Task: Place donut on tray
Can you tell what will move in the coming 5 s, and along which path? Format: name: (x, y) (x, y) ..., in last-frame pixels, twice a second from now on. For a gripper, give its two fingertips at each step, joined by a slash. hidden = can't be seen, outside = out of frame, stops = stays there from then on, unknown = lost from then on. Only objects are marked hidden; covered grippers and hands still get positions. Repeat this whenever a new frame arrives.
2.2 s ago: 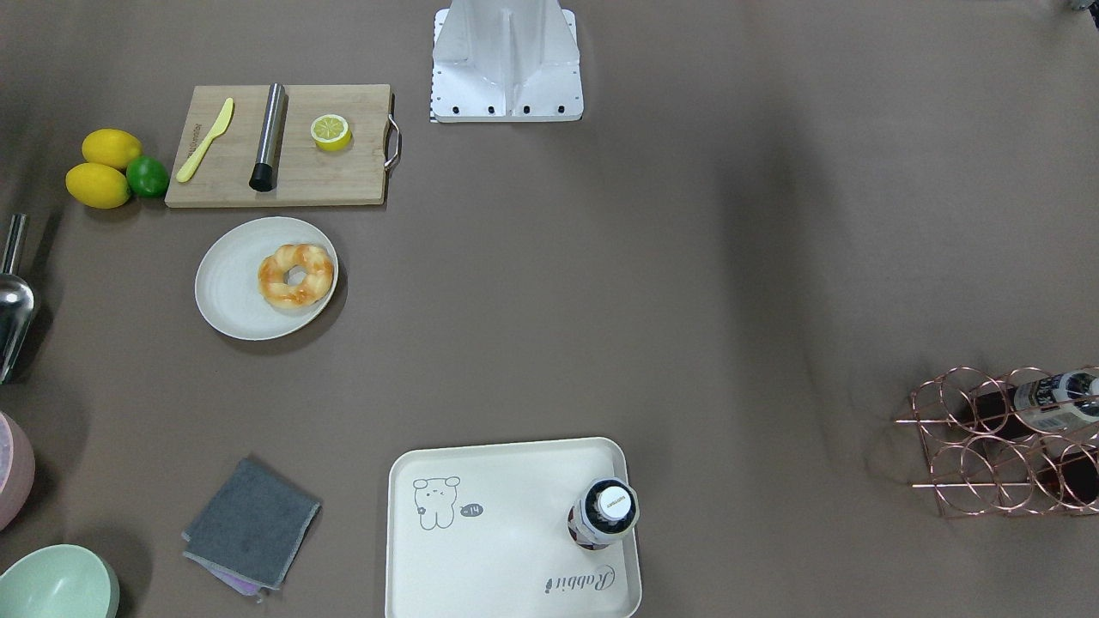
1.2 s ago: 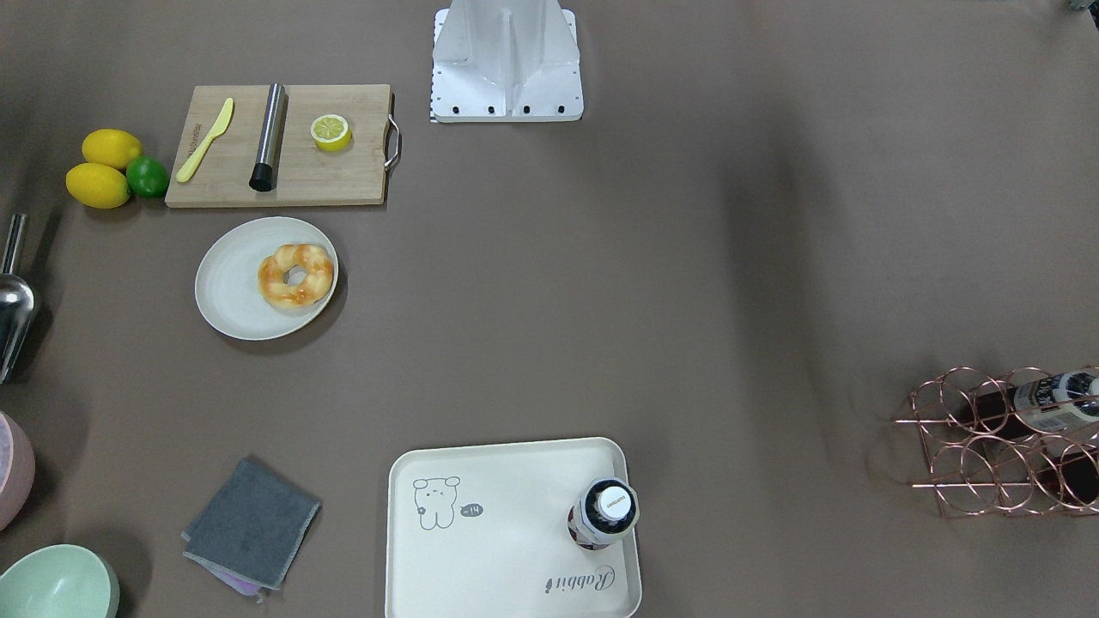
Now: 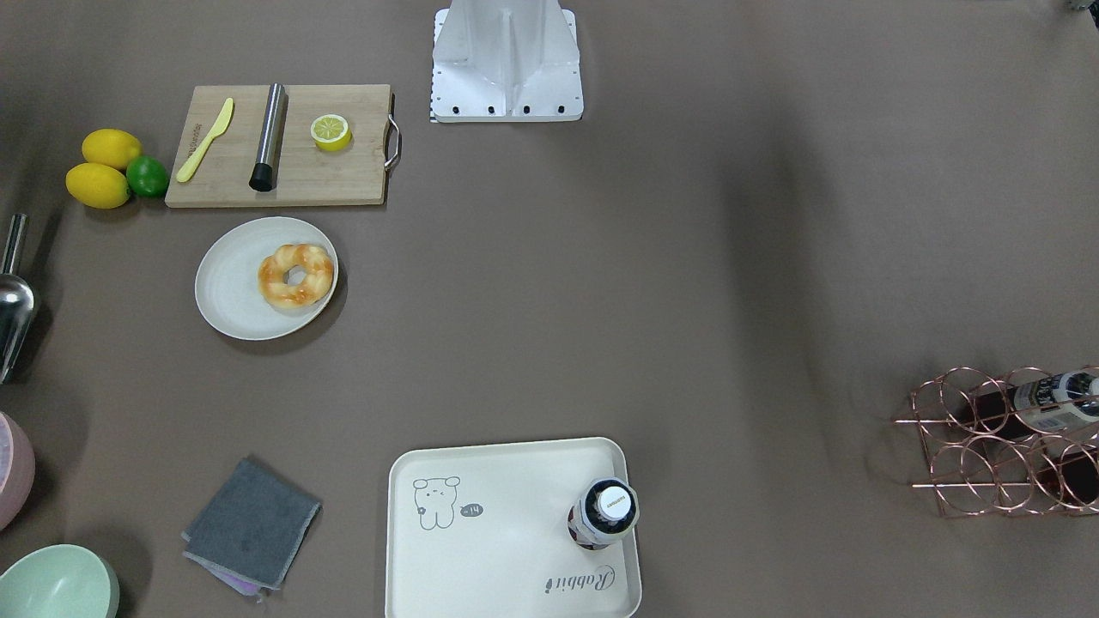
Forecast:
black robot gripper: outside outside outside outside outside outside outside outside (62, 242)/(72, 268) (130, 249)/(136, 273) (206, 256)/(207, 279)

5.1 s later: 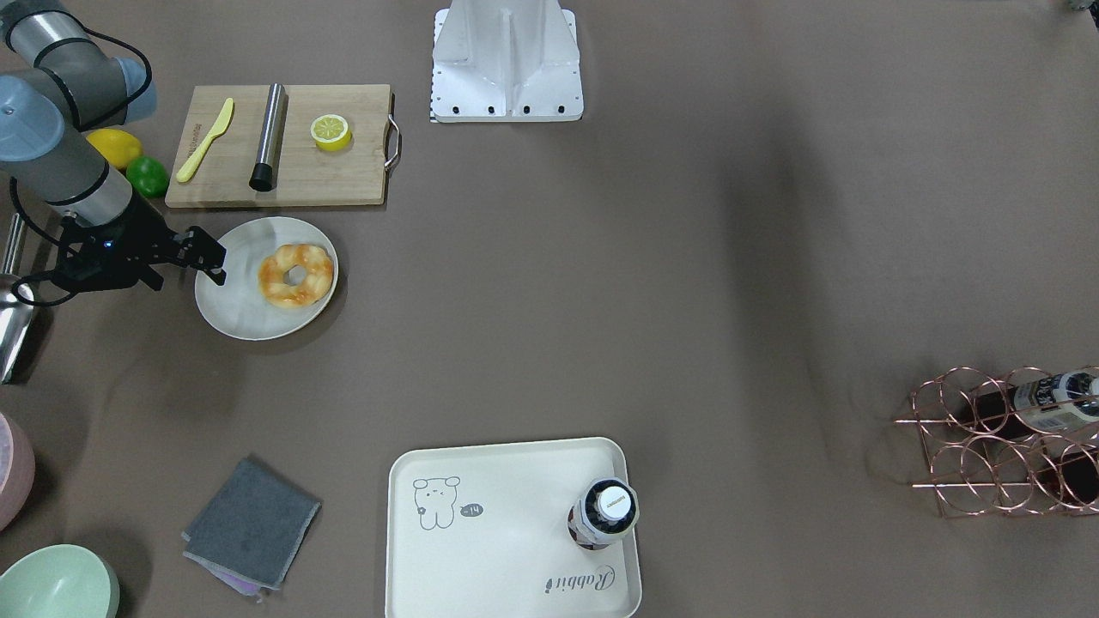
round white plate: (266, 278) (270, 280) (274, 283) (281, 286) (301, 291) (323, 300) (386, 415) (420, 474) (444, 512) (460, 536) (464, 537)
golden donut: (295, 276) (299, 281) (302, 285) (308, 289) (330, 297) (352, 307) (417, 423) (450, 483) (472, 523) (488, 547) (493, 544)
black robot gripper: (222, 258)/(222, 280) (220, 266)/(220, 282) (218, 275)/(218, 285) (218, 284)/(218, 287) (235, 288)/(234, 291) (253, 295)/(251, 298) (316, 388)/(313, 393) (355, 441)/(351, 445) (385, 479)/(380, 482) (407, 503)/(401, 506) (415, 501)/(408, 507)

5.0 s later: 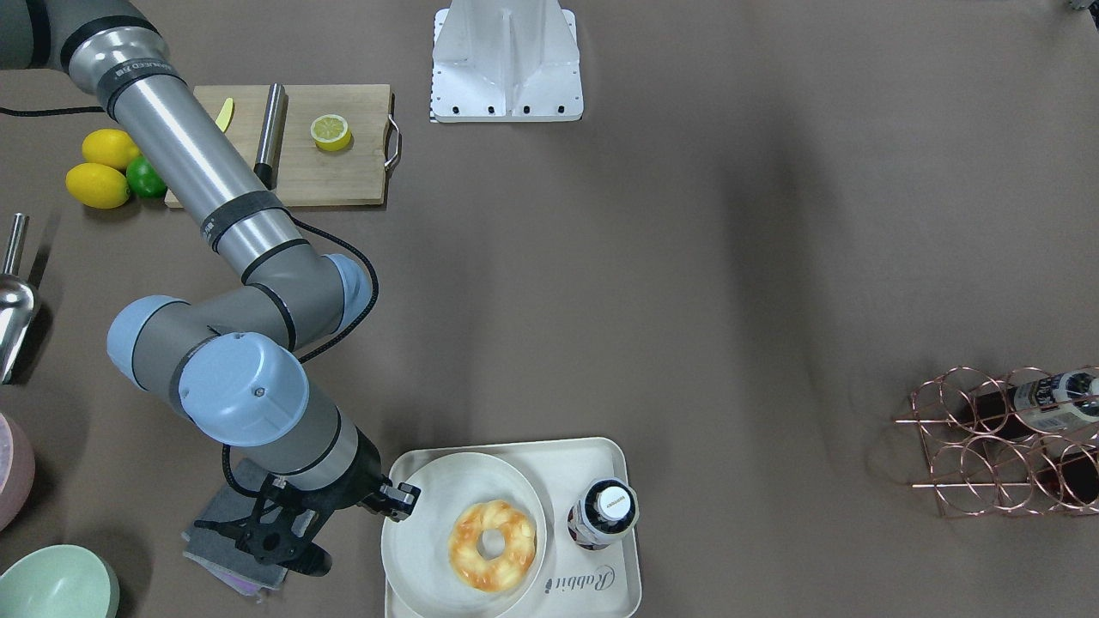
black robot gripper: (416, 501)/(409, 508) (411, 500)/(401, 497) (303, 418)/(296, 416) (208, 365)/(203, 365) (129, 333)/(125, 335) outside outside outside outside outside outside

